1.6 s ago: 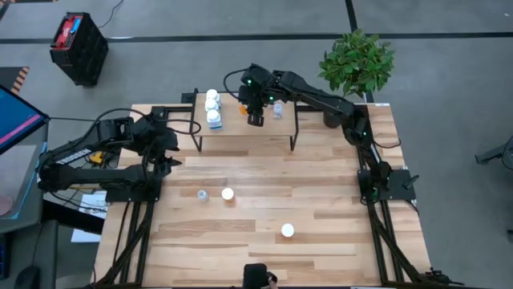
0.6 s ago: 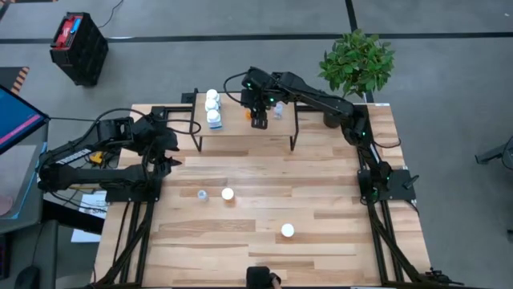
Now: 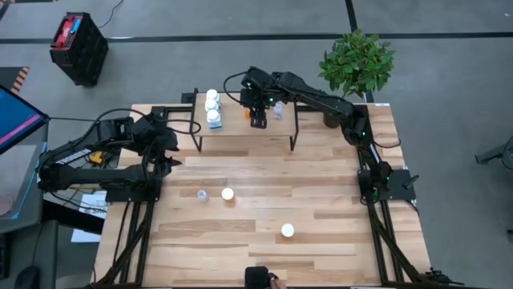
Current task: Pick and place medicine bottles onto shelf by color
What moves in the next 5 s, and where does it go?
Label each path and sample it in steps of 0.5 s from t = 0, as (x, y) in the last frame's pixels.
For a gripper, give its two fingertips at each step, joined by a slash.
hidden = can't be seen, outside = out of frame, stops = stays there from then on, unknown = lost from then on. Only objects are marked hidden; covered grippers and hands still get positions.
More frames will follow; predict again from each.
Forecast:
robot's left gripper: (179, 151)/(181, 163) (179, 151)/(180, 163) (179, 151)/(180, 163) (179, 151)/(181, 163) (179, 151)/(181, 163) (179, 151)/(181, 162) (180, 150)/(182, 162) (179, 151)/(182, 162) (179, 151)/(182, 162) (182, 159)/(182, 171) (194, 168)/(192, 180)
robot's right gripper: (250, 115)/(251, 103) (250, 114)/(252, 101) (244, 109)/(247, 94) (260, 117)/(263, 101) (262, 108)/(265, 96) (263, 109)/(264, 105) (262, 110)/(263, 107) (256, 105)/(257, 103) (252, 109)/(253, 106) (282, 156)/(282, 153) (314, 166)/(314, 162)

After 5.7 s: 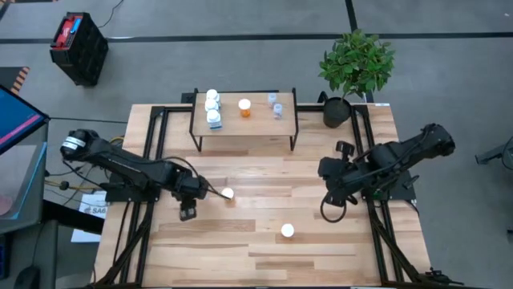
small clear vial: hidden hidden hidden (235, 189) (247, 190) (267, 193) (271, 188) stops
robot's left gripper: (193, 198)/(194, 204) (201, 200)/(201, 200) (212, 189)/(212, 189) (219, 182)/(219, 182) (217, 193)/(217, 193) (217, 200)/(217, 200) (208, 193)/(208, 203) (222, 182)/(219, 199) (228, 181)/(224, 199) (232, 183)/(227, 201) (233, 186)/(227, 204)

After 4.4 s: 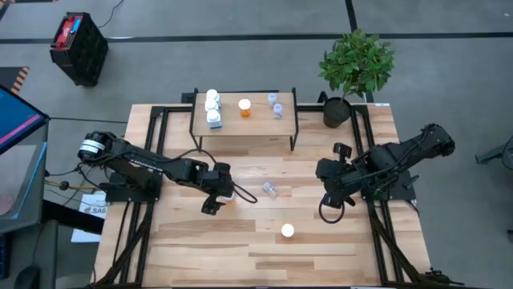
orange pill bottle with white cap: (228, 195) (228, 196) (228, 196) (227, 197) hidden hidden hidden hidden (244, 114) stops
robot's left gripper: (230, 184)/(225, 202) (233, 184)/(228, 202) (233, 190)/(229, 205) (233, 190)/(228, 204) (232, 192)/(229, 201) (245, 164)/(242, 174) (244, 120)/(245, 129) (243, 113)/(244, 122) (245, 109)/(246, 117) stops

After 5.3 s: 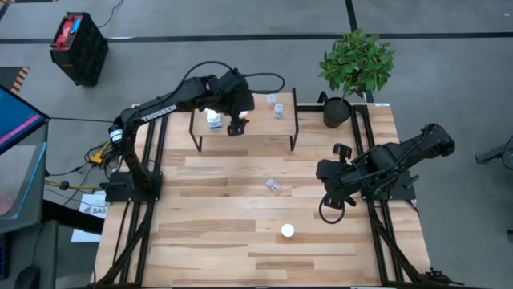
robot's left gripper: (247, 105)/(248, 121) (233, 122)/(233, 135) (239, 117)/(239, 129) (241, 121)/(240, 133) (219, 135)/(218, 147) (187, 166)/(184, 176) (183, 169)/(180, 181) (186, 160)/(183, 173) (180, 158)/(178, 172) stops
robot's right gripper: (320, 179)/(320, 175) (319, 179)/(320, 175) (319, 179)/(320, 175) (319, 179)/(320, 175) (315, 180)/(316, 177) (299, 206)/(301, 197) (296, 229)/(299, 214) (291, 240)/(293, 223) (288, 238)/(290, 221) stops

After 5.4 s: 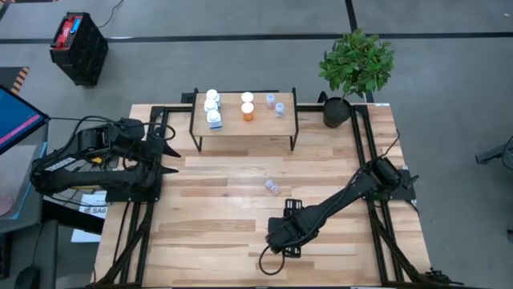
orange pill bottle with white cap: hidden hidden hidden hidden hidden hidden (243, 135) (246, 128) (250, 124) (253, 125) (259, 122)
robot's right gripper: (287, 237)/(288, 220) (286, 237)/(287, 221) (286, 238)/(286, 222) (286, 238)/(287, 223) (281, 231)/(282, 220) (251, 191)/(249, 180) (244, 138)/(246, 128) (251, 127)/(254, 117) (252, 127)/(254, 117) (256, 127)/(258, 117) (259, 125)/(260, 115)

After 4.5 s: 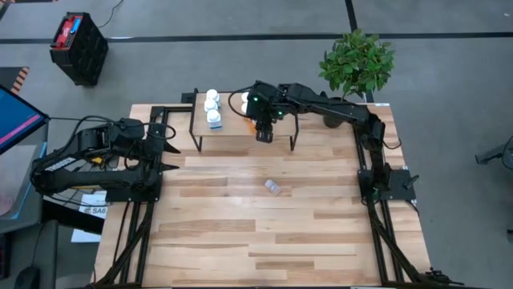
robot's right gripper: (256, 126)/(257, 116) (260, 126)/(261, 115) (259, 126)/(260, 115) (258, 125)/(260, 113) (256, 124)/(258, 112) (255, 124)/(258, 111) (253, 125)/(255, 111) (263, 123)/(266, 108) (266, 124)/(268, 115) (266, 122)/(267, 118) (260, 126)/(261, 122)

